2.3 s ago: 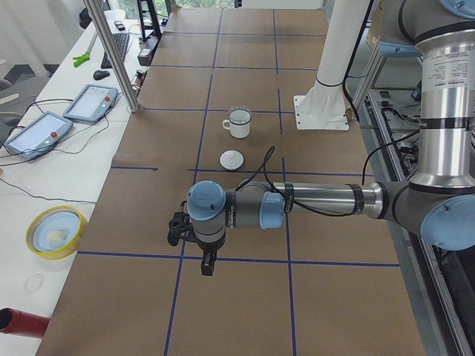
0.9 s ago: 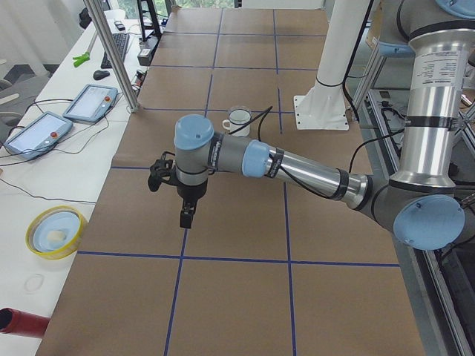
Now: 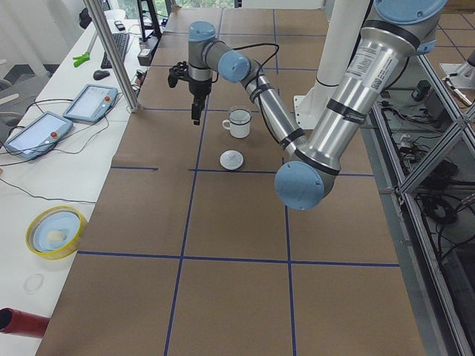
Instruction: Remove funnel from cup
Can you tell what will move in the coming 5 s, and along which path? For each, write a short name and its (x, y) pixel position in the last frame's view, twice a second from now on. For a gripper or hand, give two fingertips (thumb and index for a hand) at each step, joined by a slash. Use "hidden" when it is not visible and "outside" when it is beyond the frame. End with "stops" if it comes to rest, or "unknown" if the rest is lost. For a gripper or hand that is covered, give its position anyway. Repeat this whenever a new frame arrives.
clear funnel: (240, 116) (240, 116) (240, 116) (240, 116) (240, 116) (240, 116) (240, 116) (241, 116) (237, 108) (228, 97) (214, 94)
robot's left gripper: (200, 122)/(205, 107) (220, 111)/(223, 98) (236, 106)/(236, 94) (240, 108)/(239, 98) (242, 112)/(242, 103) (242, 113)/(242, 107) (242, 113)/(242, 109) (242, 109)/(242, 109) (244, 103)/(244, 103) (234, 88)/(234, 87) (208, 84)/(208, 83)

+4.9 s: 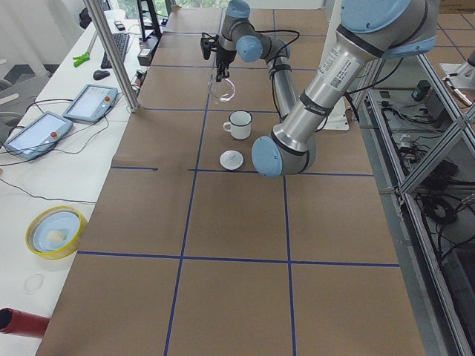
clear funnel: (221, 90) (197, 104) (177, 118) (174, 128) (174, 136) (175, 138) stops
robot's left gripper: (219, 82)/(219, 82) (189, 93)/(188, 93) (170, 109)/(169, 109) (163, 120)/(162, 119) (169, 128)/(169, 128) (172, 132)/(171, 131) (177, 135)/(170, 123) (197, 140)/(190, 123) (216, 143)/(211, 126) (221, 150)/(221, 135) (222, 154)/(222, 140)

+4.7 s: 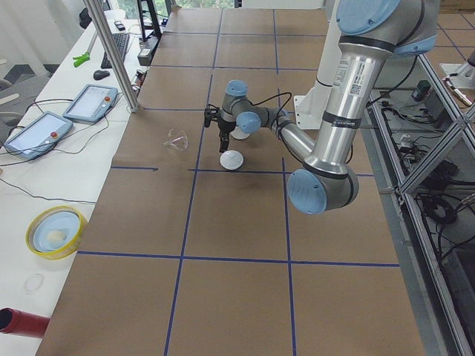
white round lid: (232, 159) (232, 159) (232, 159) (232, 159) (232, 159) (232, 159) (230, 145) (228, 130) (232, 123) (237, 116) (238, 113)
hand on the left: outside outside outside outside (425, 268)/(429, 279) (371, 150)/(374, 161) outside outside outside outside outside
robot's left gripper: (222, 152)/(222, 138) (224, 157)/(224, 144) (226, 162)/(227, 149) (229, 162)/(229, 150) (230, 161)/(230, 151) (231, 159)/(231, 153) (234, 150)/(234, 144) (226, 124)/(226, 119) (232, 108)/(231, 104) (236, 111)/(235, 106) (237, 112)/(236, 108)

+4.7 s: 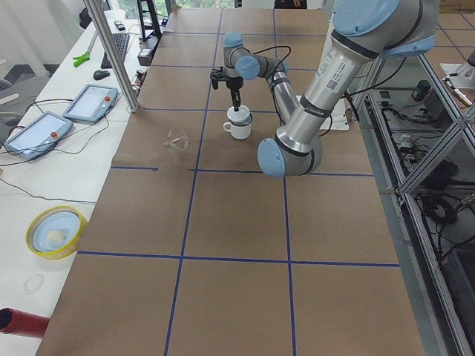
robot's left gripper: (237, 112)/(236, 107) (238, 112)/(236, 108) (238, 113)/(237, 108) (240, 113)/(239, 109) (240, 114)/(239, 109) (241, 115)/(238, 103) (242, 111)/(239, 99) (238, 107)/(235, 94) stops

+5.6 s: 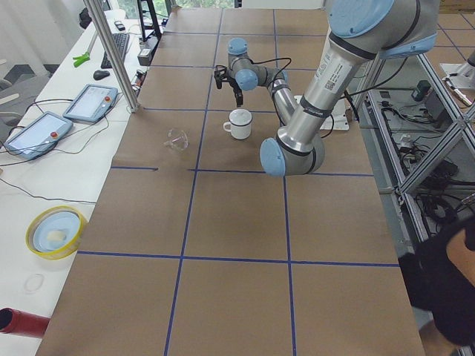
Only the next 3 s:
robot's left gripper: (236, 106)/(233, 92) (217, 106)/(217, 91) (188, 140)/(196, 125) (170, 224)/(182, 202) (199, 266)/(206, 240) (204, 267)/(210, 240) (203, 266)/(210, 239)

